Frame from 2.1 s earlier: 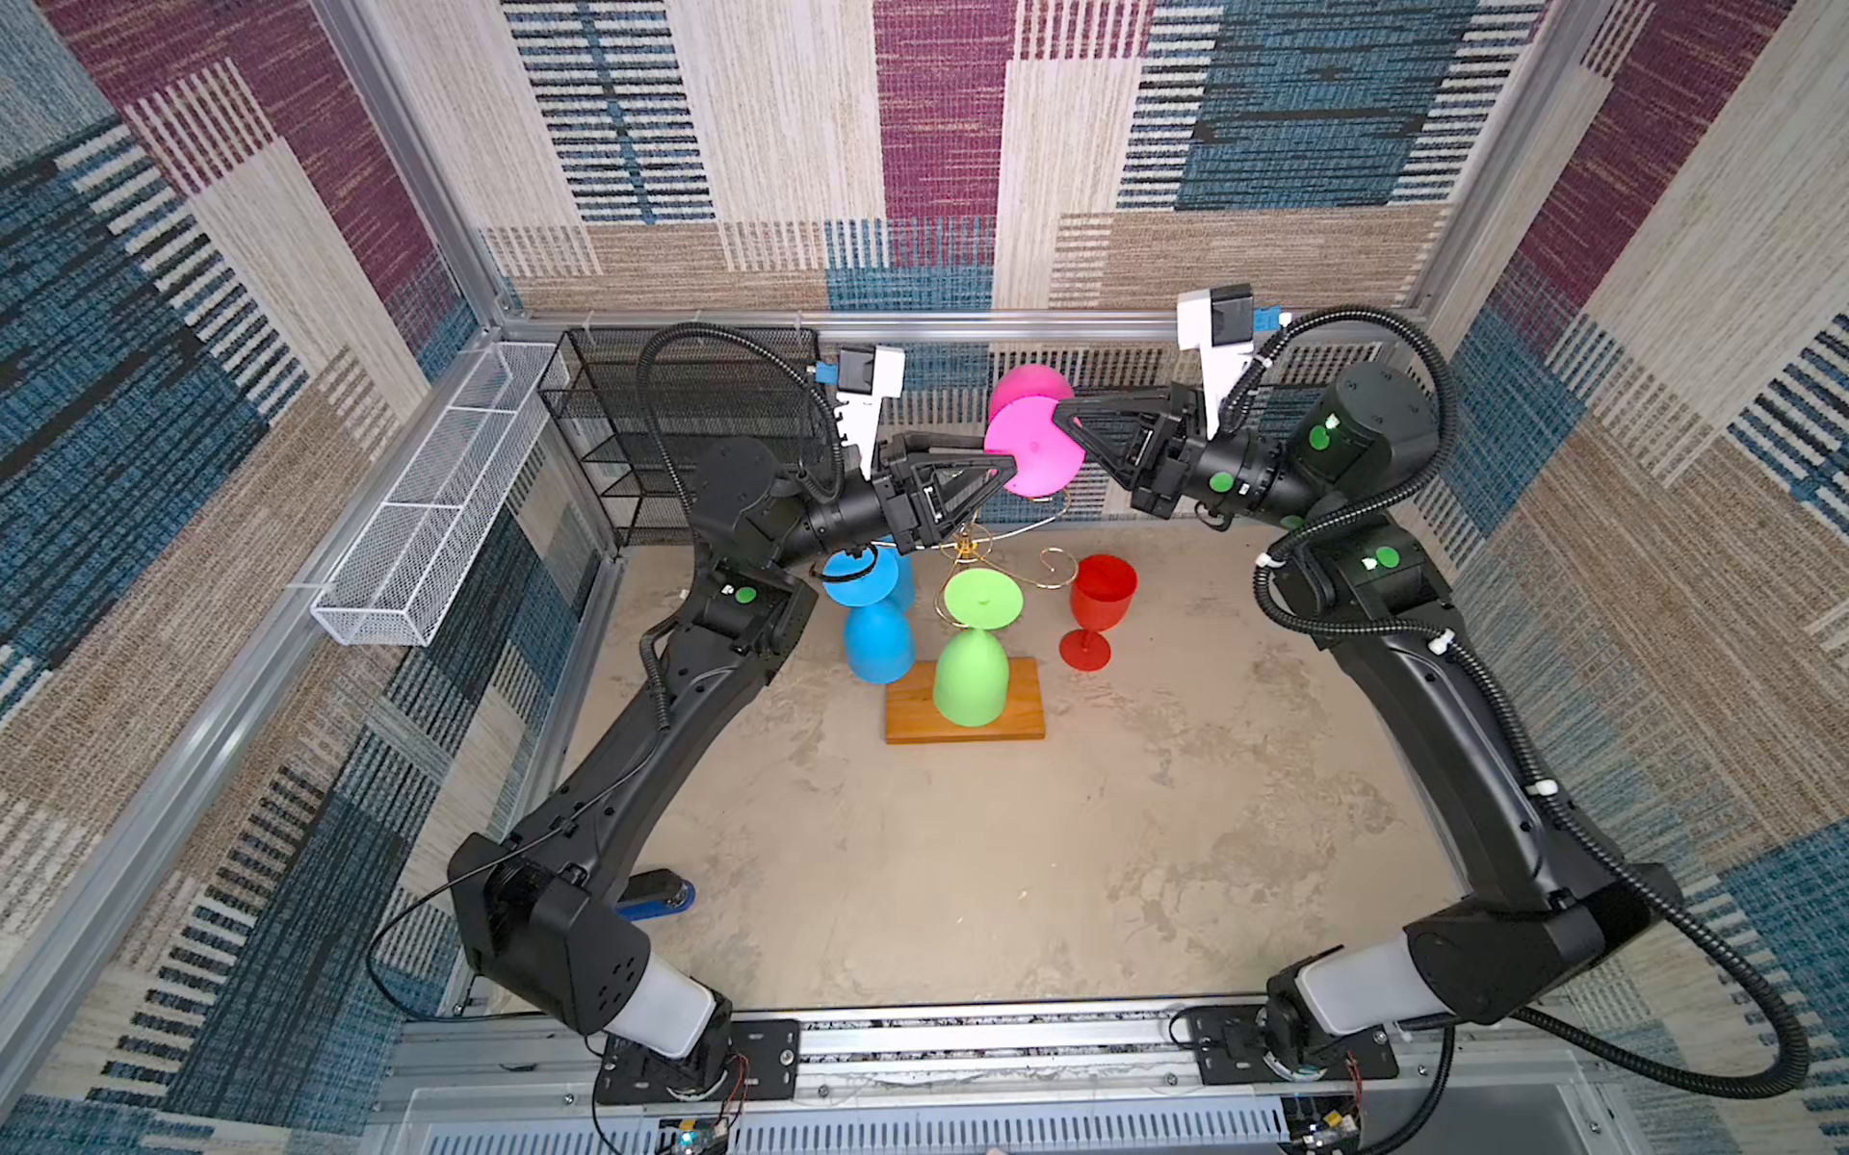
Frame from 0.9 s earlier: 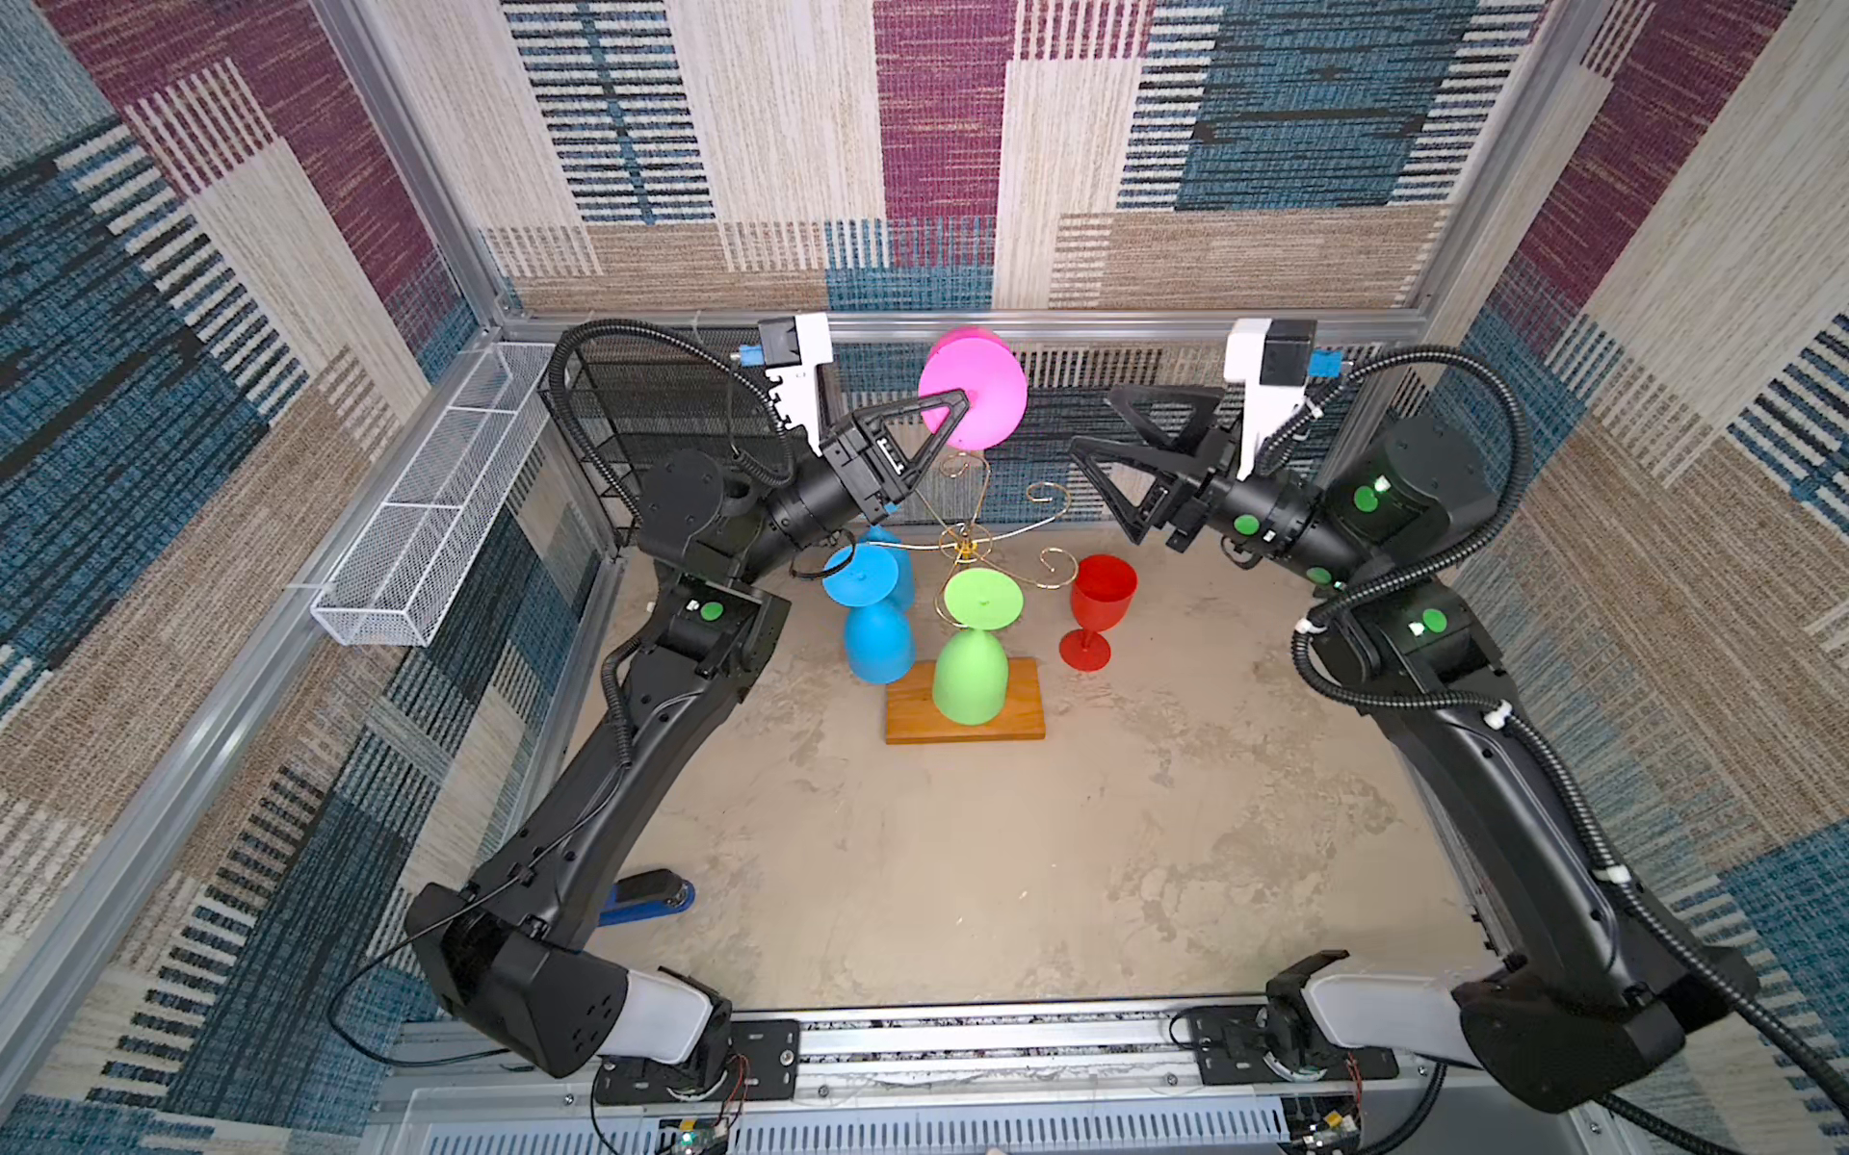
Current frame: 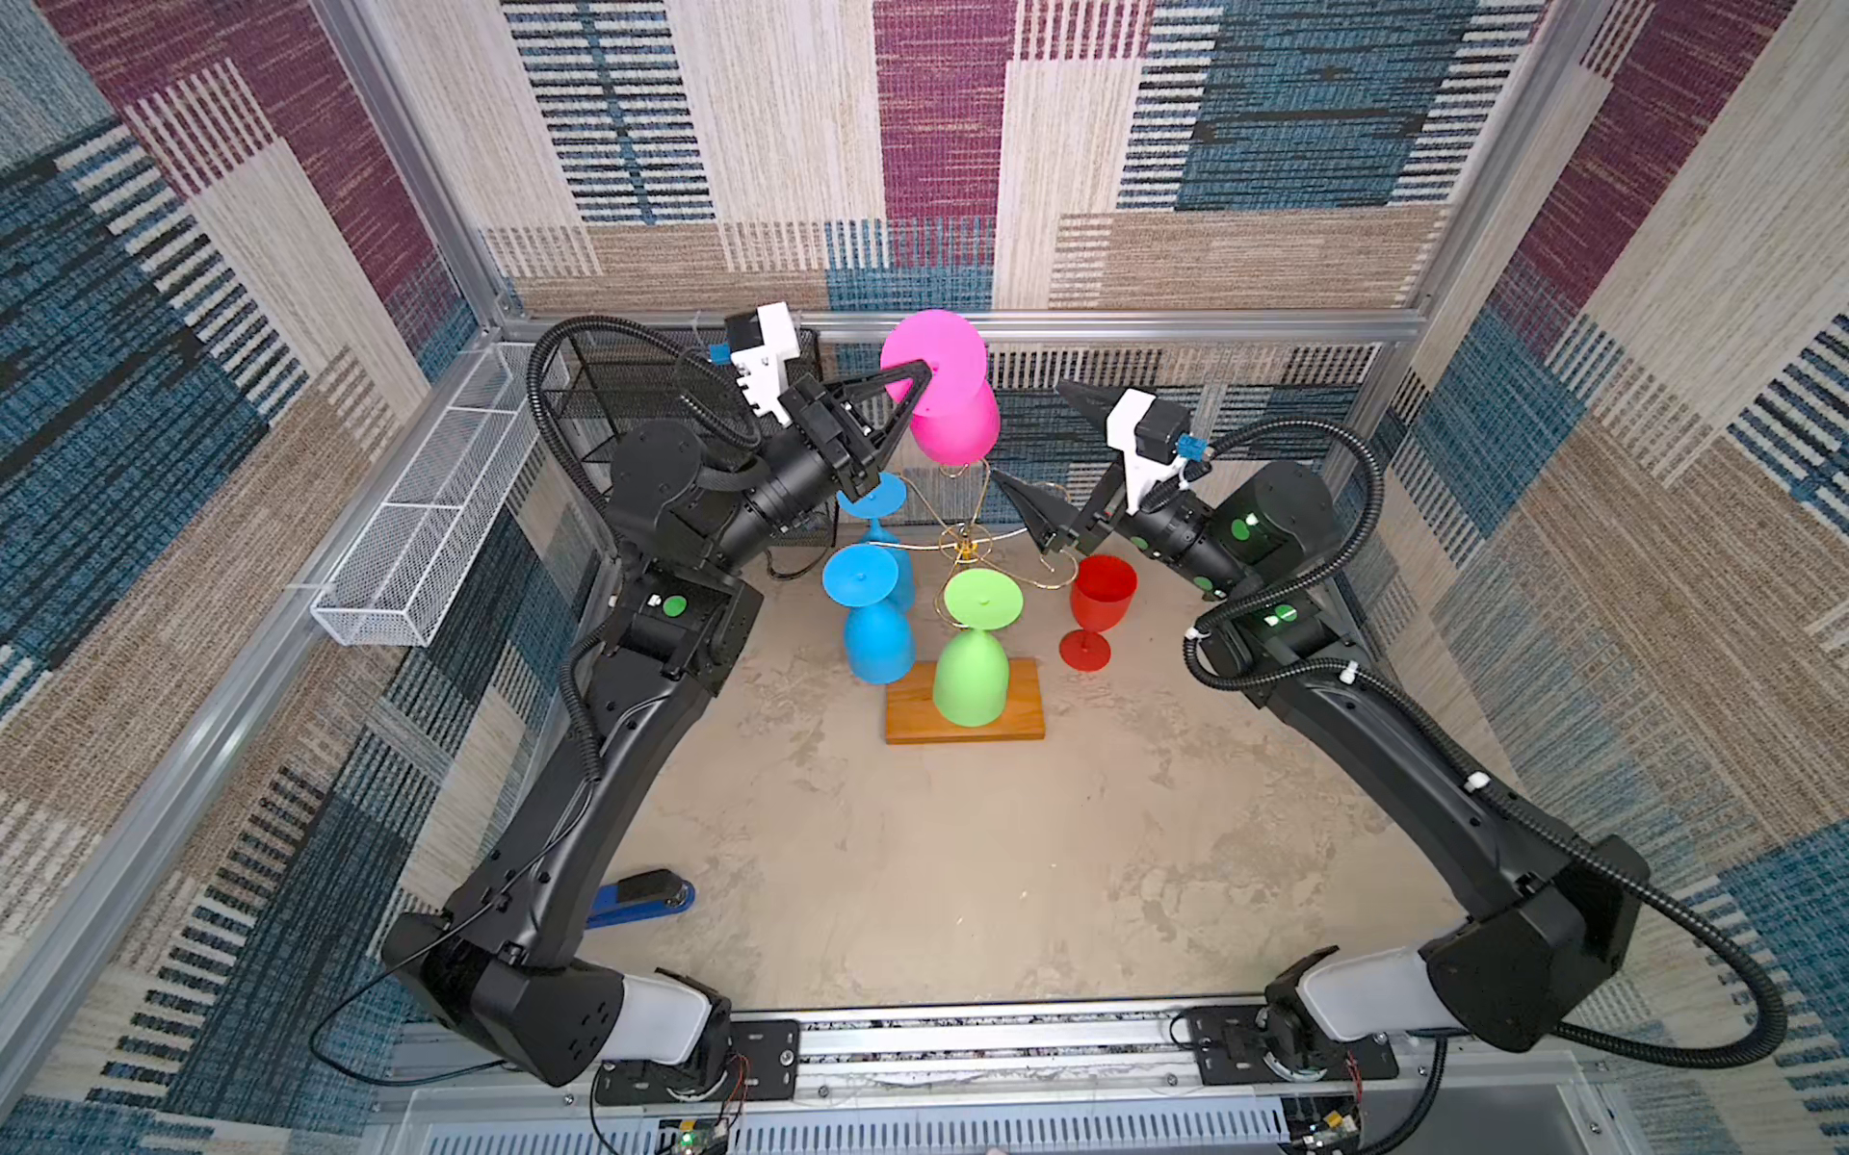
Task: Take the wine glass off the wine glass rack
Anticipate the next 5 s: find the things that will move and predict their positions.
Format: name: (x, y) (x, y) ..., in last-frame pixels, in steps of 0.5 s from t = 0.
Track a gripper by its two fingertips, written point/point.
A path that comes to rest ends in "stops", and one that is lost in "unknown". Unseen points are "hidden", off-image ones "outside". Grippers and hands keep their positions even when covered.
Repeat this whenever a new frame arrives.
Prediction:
pink wine glass: (945, 390) (948, 390) (951, 390) (948, 393) (976, 361) (1029, 387) (1030, 431) (1009, 462) (999, 475) stops
robot's left gripper: (927, 370)/(927, 369) (924, 368)/(924, 366) (926, 371)/(925, 369) (923, 374)/(922, 372) (907, 378)/(899, 353) (863, 354)/(901, 365) (901, 368)/(943, 424) (921, 366)/(953, 421) (936, 373)/(960, 421) (951, 398)/(961, 420) (951, 409)/(953, 413)
robot's right gripper: (996, 470)/(1060, 386) (931, 448)/(989, 368) (912, 432)/(969, 366) (915, 435)/(964, 379) (933, 407)/(983, 358) (986, 425)/(1041, 383) (988, 475)/(1037, 433) (972, 504)/(1015, 462) (963, 517)/(1004, 475) stops

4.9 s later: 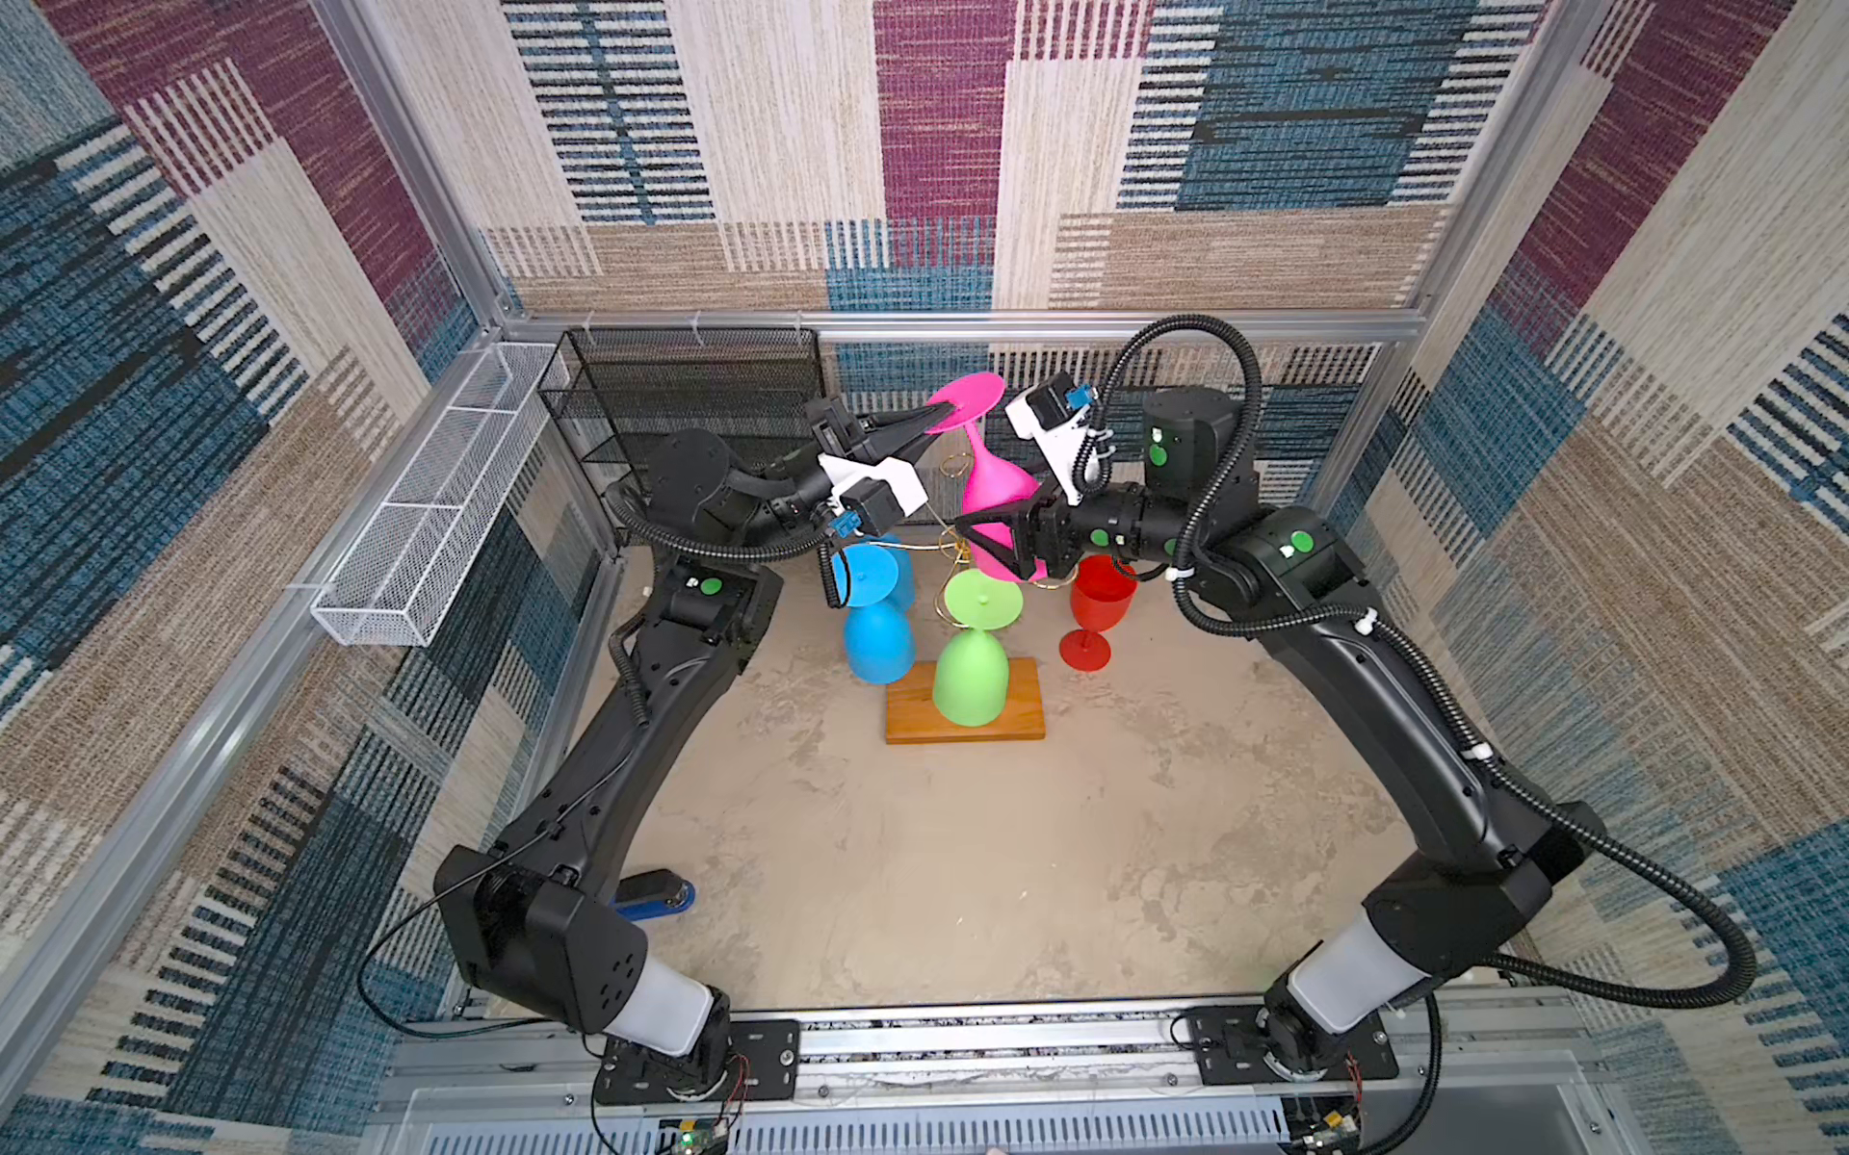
pink wine glass: (994, 488) (1004, 478) (1004, 459) (981, 443) (973, 448) (971, 456) (975, 449) (1049, 416) (1156, 422) (1170, 502) (1179, 573)
robot's left gripper: (952, 408)/(954, 413) (936, 393)/(938, 397) (900, 377)/(903, 380) (875, 396)/(877, 398) (870, 404)/(873, 406) (869, 416)/(871, 418) (865, 412)/(875, 420) (809, 397)/(866, 435) (700, 454)/(778, 472) (649, 515)/(729, 519) (638, 529)/(718, 531)
robot's right gripper: (957, 524)/(995, 484) (973, 515)/(1026, 459) (1056, 496)/(1126, 429) (1093, 486)/(1149, 448) (1031, 475)/(1076, 445) (1012, 457)/(1025, 446) (1017, 447)/(1020, 444) (1066, 401)/(1070, 400) (1206, 433)/(1210, 433) (1230, 511)/(1234, 511) (1217, 572)/(1221, 572)

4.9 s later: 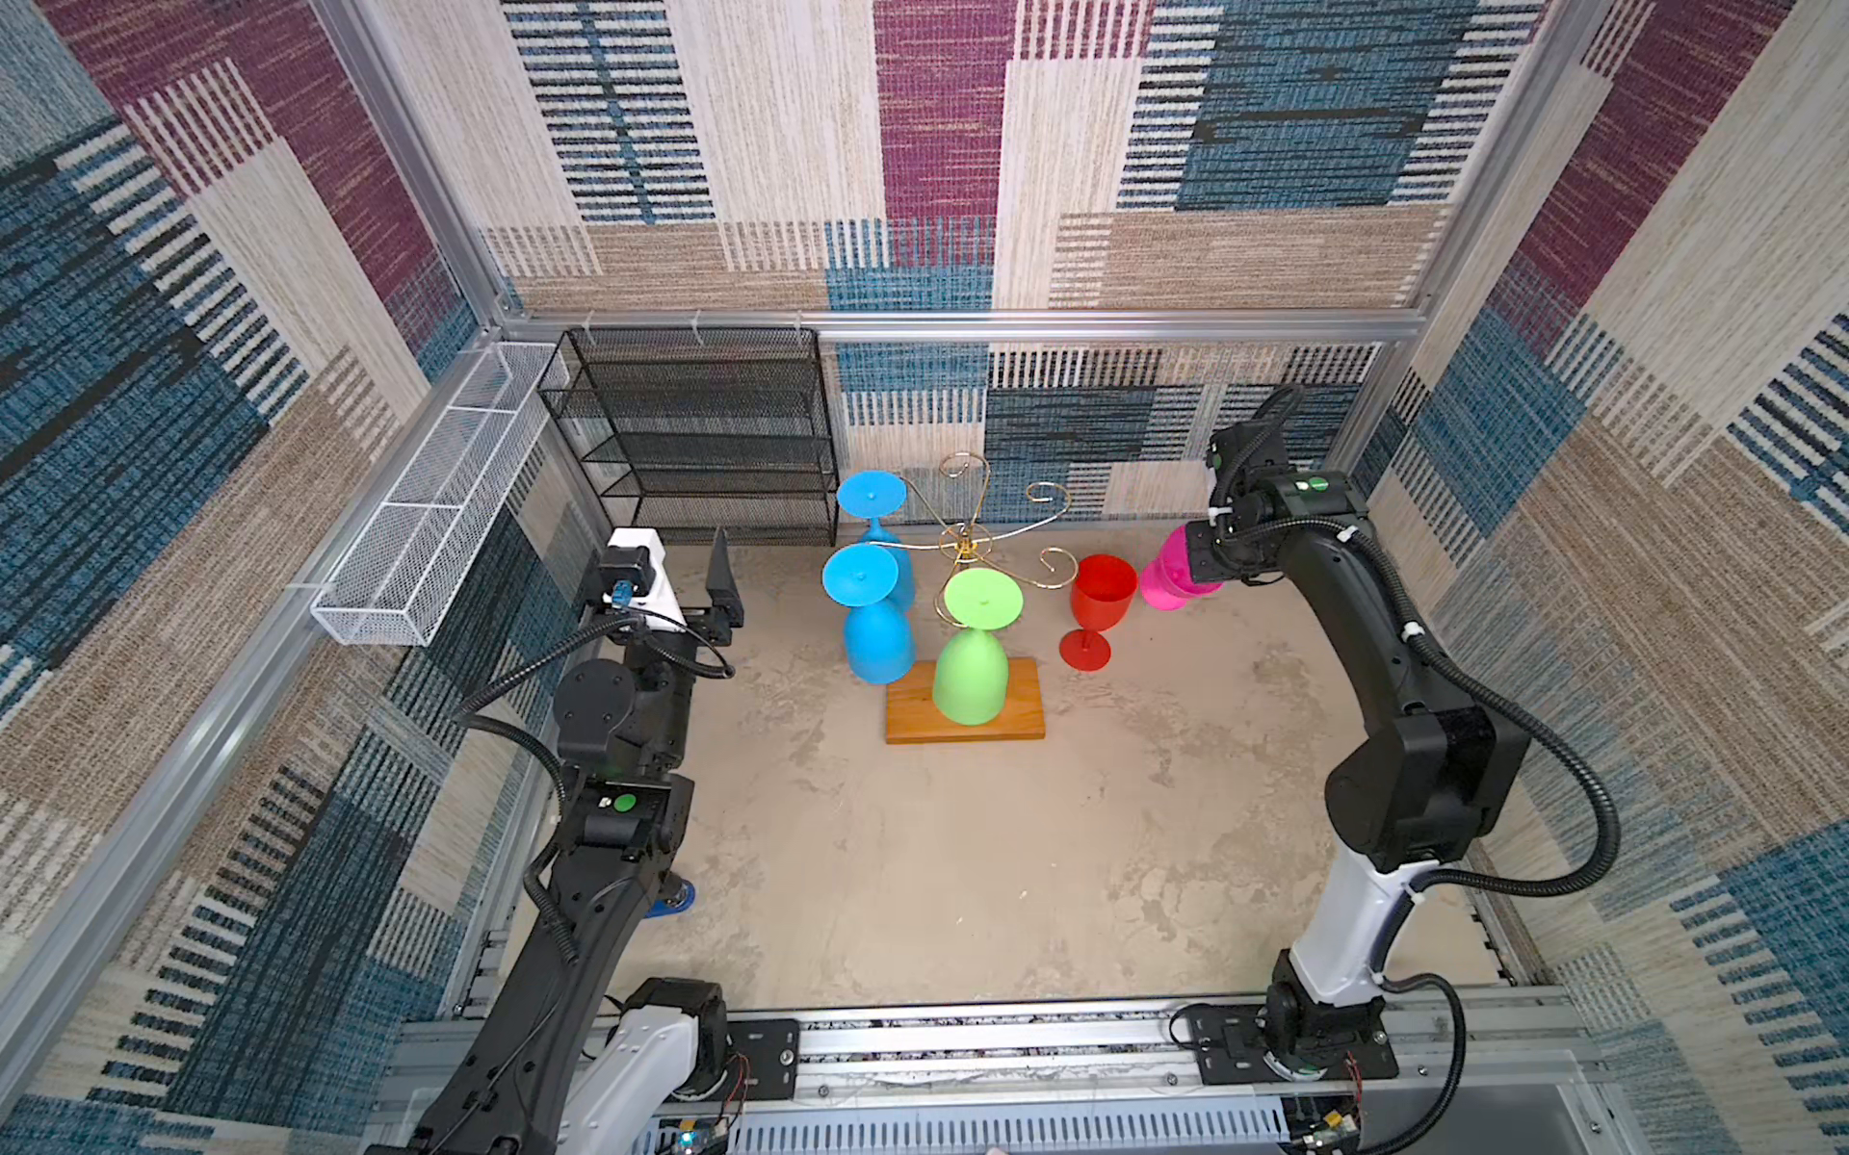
pink wine glass: (1182, 566) (1169, 603) (1161, 620) stops
robot's right gripper: (1220, 561)/(1224, 561) (1204, 605)/(1207, 604) (1192, 615)/(1203, 614) (1185, 583)/(1216, 580) (1179, 511)/(1223, 513) (1145, 600)/(1159, 605) (1048, 634)/(1058, 640) (1025, 620)/(1034, 628) (1007, 607)/(1013, 615) stops

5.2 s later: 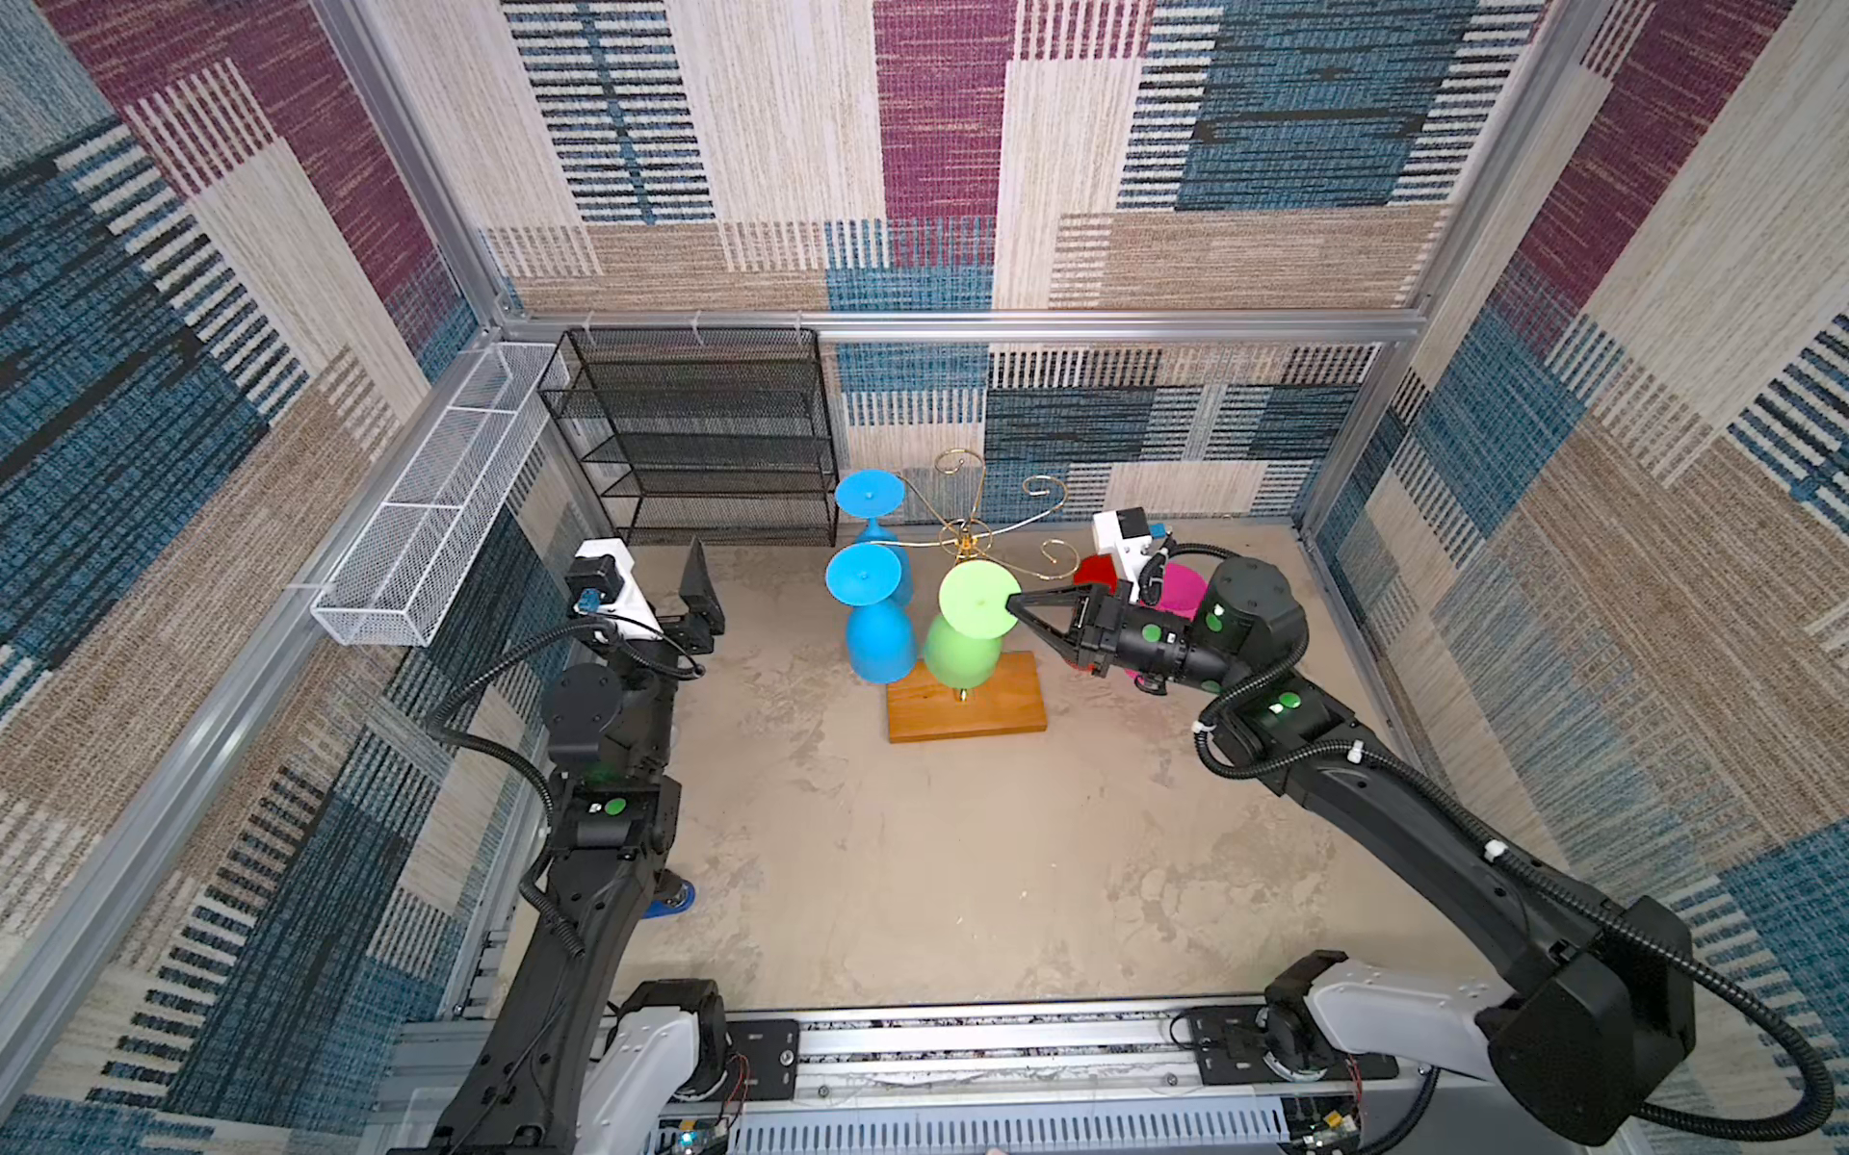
green wine glass: (971, 627) (959, 617) (952, 608) (951, 600) (957, 599) (973, 603) (984, 599) (995, 596) (1001, 596) (1009, 599) (1016, 597)
blue wine glass: (873, 612) (873, 612) (870, 612) (870, 608) (875, 603) (885, 604) (892, 605) (899, 606) (901, 608) (910, 613) (918, 616)
robot's right gripper: (1009, 601)/(1010, 602) (1001, 597)/(1001, 598) (992, 583)/(993, 584) (1001, 569)/(1001, 571) (999, 564)/(1000, 566) (1010, 568)/(1011, 569) (1027, 573)/(1028, 575) (1031, 562)/(1032, 564) (1034, 560)/(1035, 562) (1045, 559)/(1045, 562) (1053, 557)/(1054, 560)

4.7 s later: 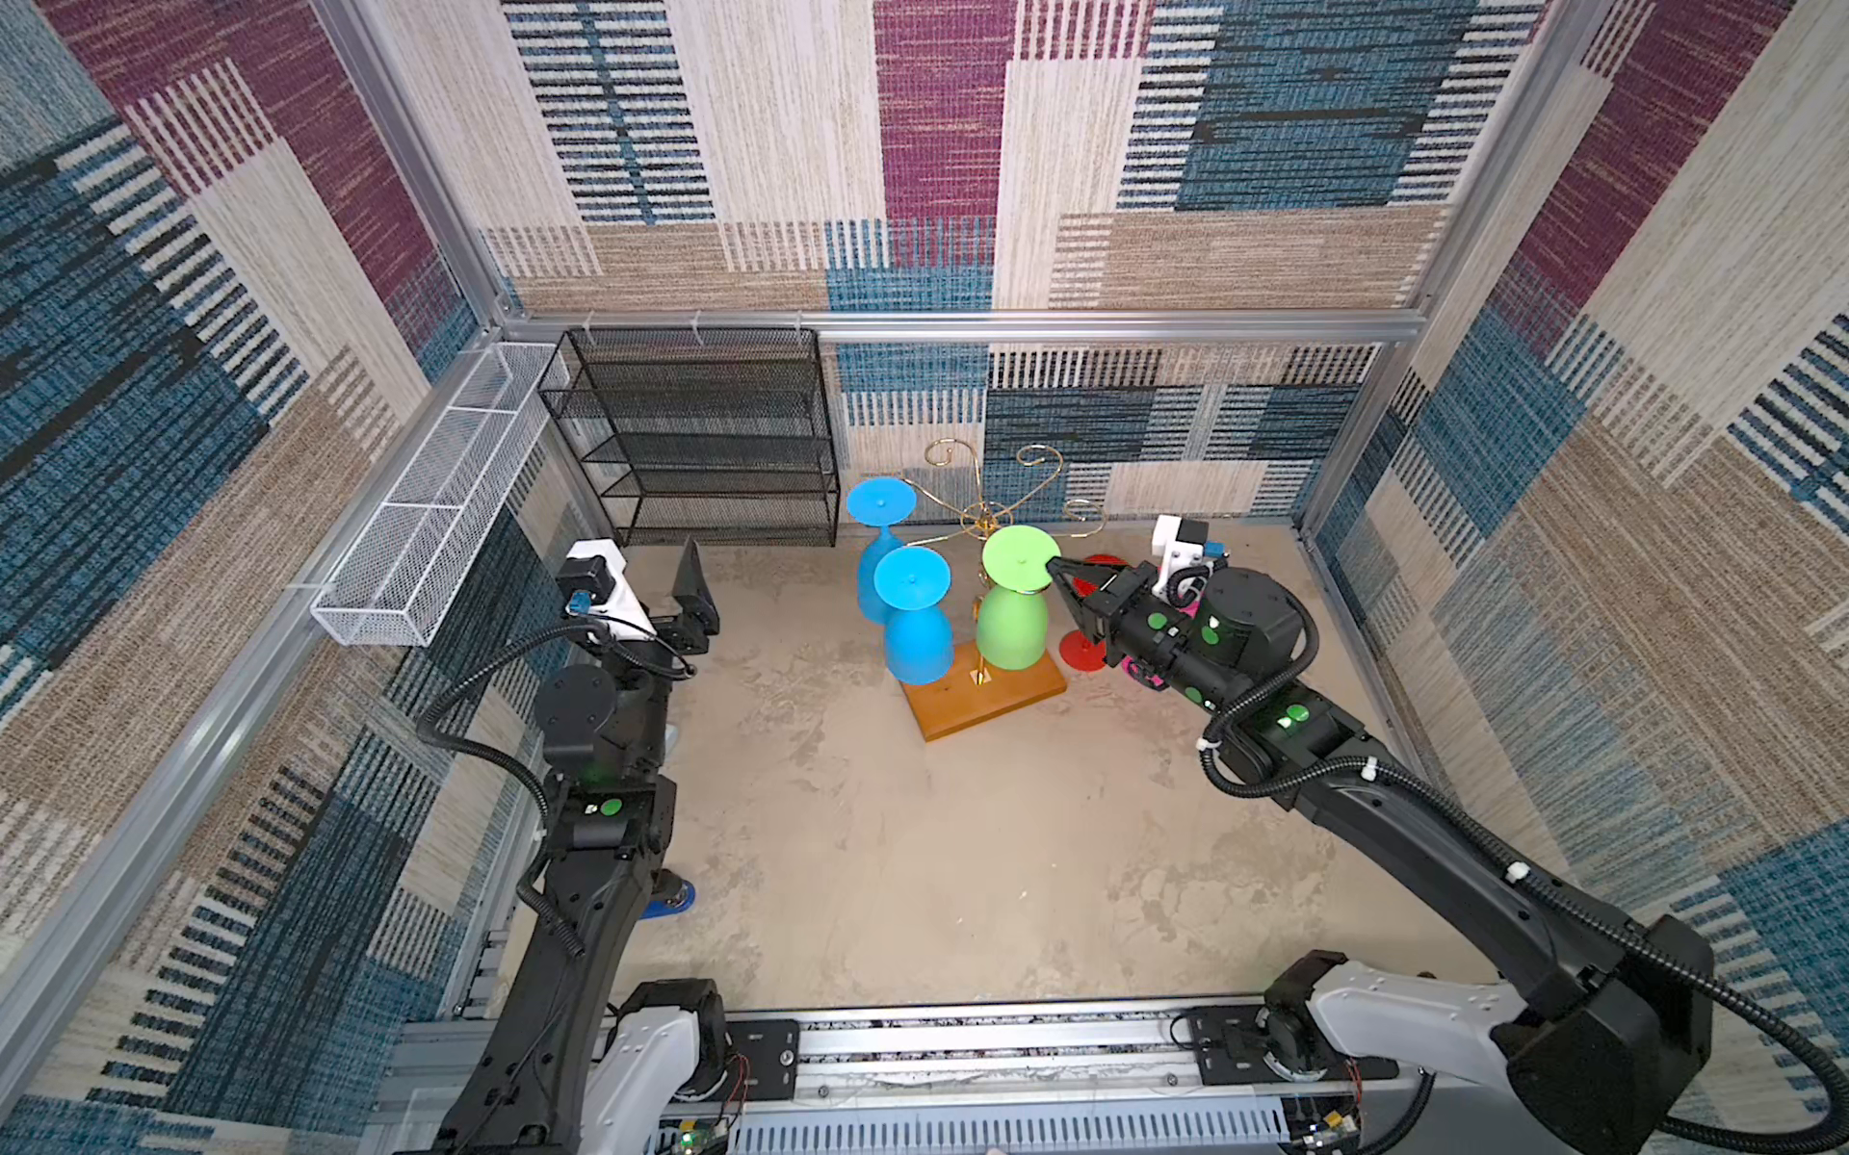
green wine glass: (1014, 601) (1018, 595) (1020, 592) (1026, 586) (1037, 580) (1055, 569) (1122, 548) (1167, 500) (1106, 378) (986, 405) (933, 433)
robot's left gripper: (616, 548)/(690, 542) (615, 548)/(689, 542) (614, 548)/(688, 542) (614, 548)/(688, 542) (615, 548)/(689, 543) (616, 548)/(689, 543) (615, 548)/(689, 543) (626, 509)/(692, 509) (786, 459)/(813, 475) (891, 433)/(890, 444) (919, 458)/(918, 468)
robot's right gripper: (1052, 561)/(1052, 564) (1054, 556)/(1055, 558) (1052, 551)/(1053, 554) (1058, 544)/(1059, 547) (1066, 545)/(1066, 547) (1089, 545)/(1089, 547) (1130, 558)/(1130, 560) (1215, 489)/(1216, 491) (1108, 378)/(1111, 377) (1017, 438)/(1018, 435) (964, 461)/(965, 458)

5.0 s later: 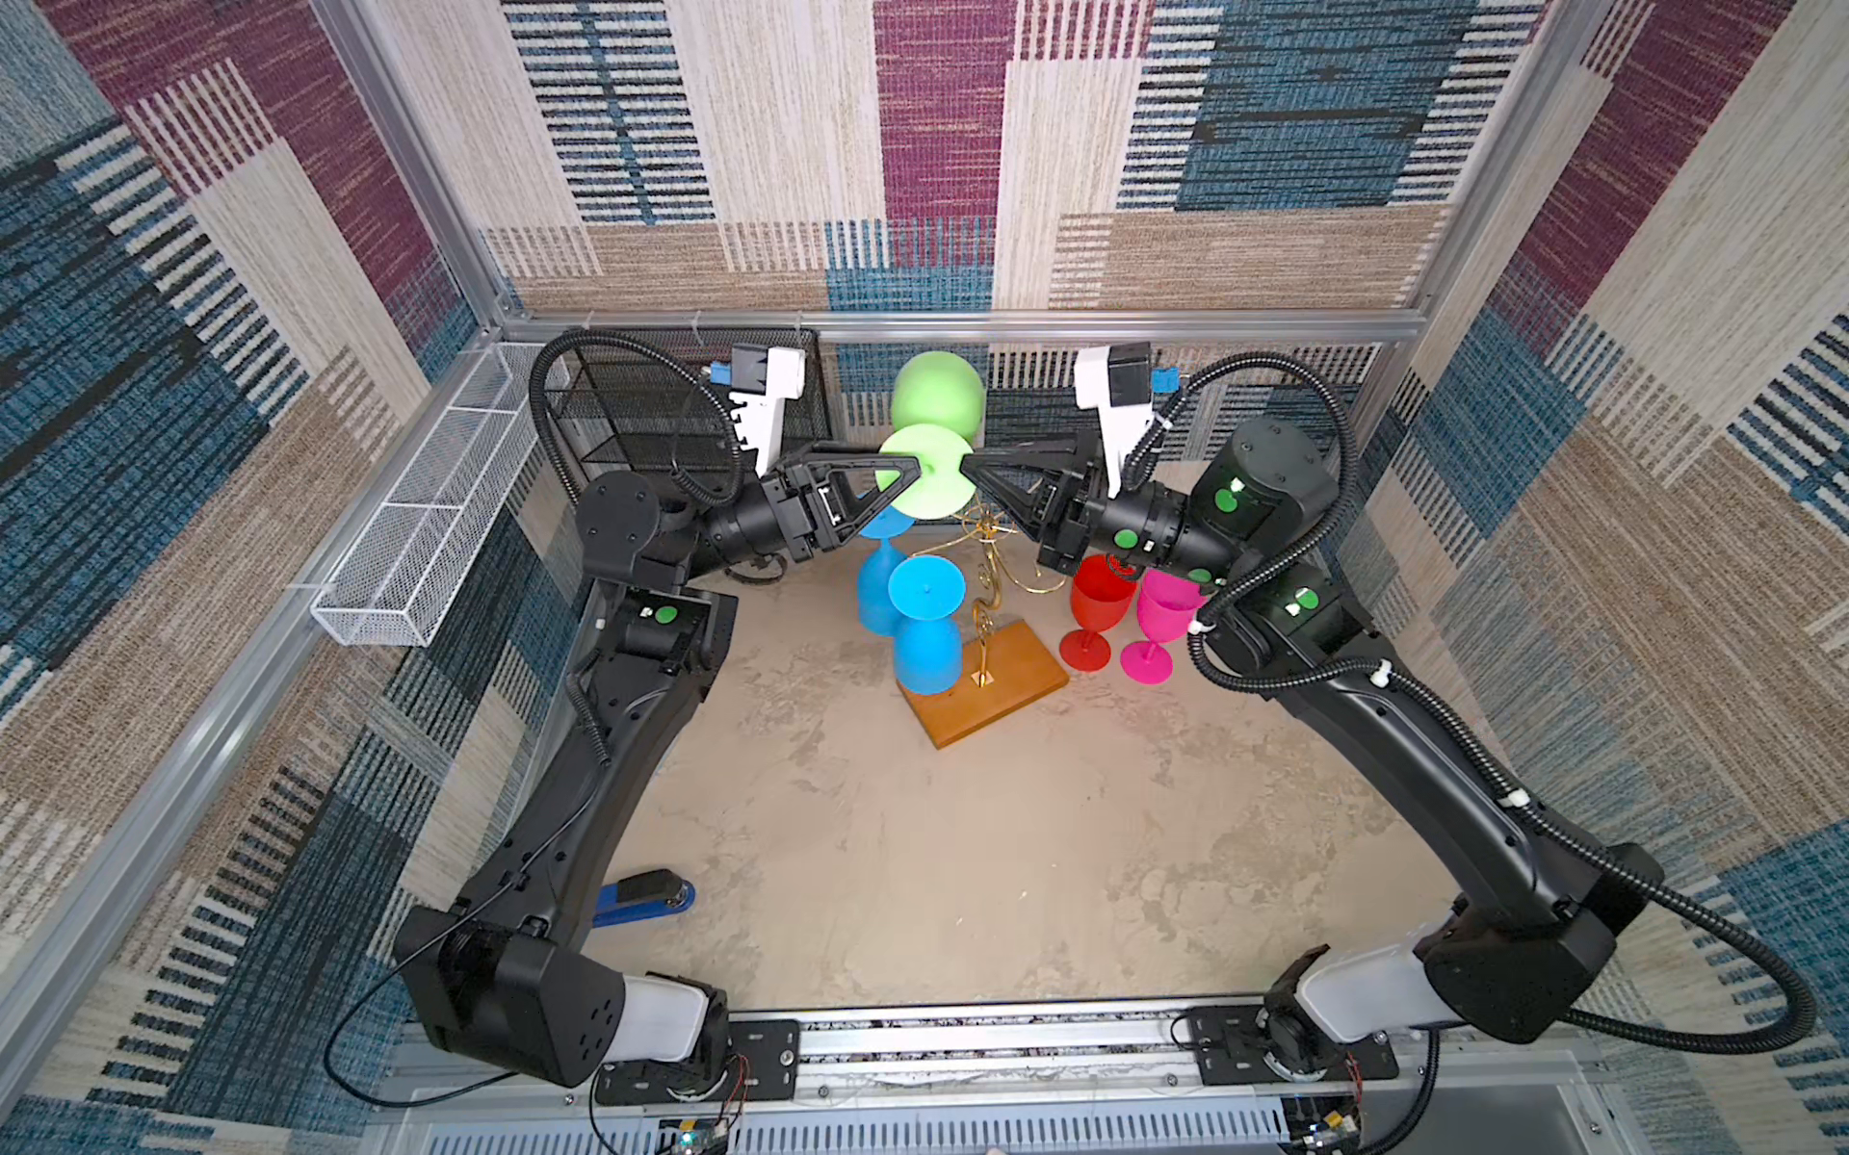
green wine glass: (933, 433) (927, 429) (922, 425) (916, 422) (911, 422) (906, 422) (901, 420) (923, 393) (970, 392) (981, 448) (959, 490)
robot's left gripper: (919, 458)/(918, 468) (910, 444)/(910, 445) (893, 417)/(892, 417) (888, 406)/(887, 405) (879, 402)/(878, 401) (866, 395)/(865, 394) (861, 392)/(860, 391) (857, 390)/(848, 378) (815, 393)/(815, 394) (848, 402)/(880, 442) (869, 403)/(896, 445)
robot's right gripper: (964, 461)/(965, 458) (982, 469)/(1005, 433) (997, 506)/(1073, 429) (932, 496)/(996, 405) (889, 470)/(949, 382) (880, 456)/(923, 391) (872, 471)/(926, 390) (878, 463)/(921, 401) (940, 451)/(993, 403) (964, 509)/(1015, 467) (938, 545)/(983, 505)

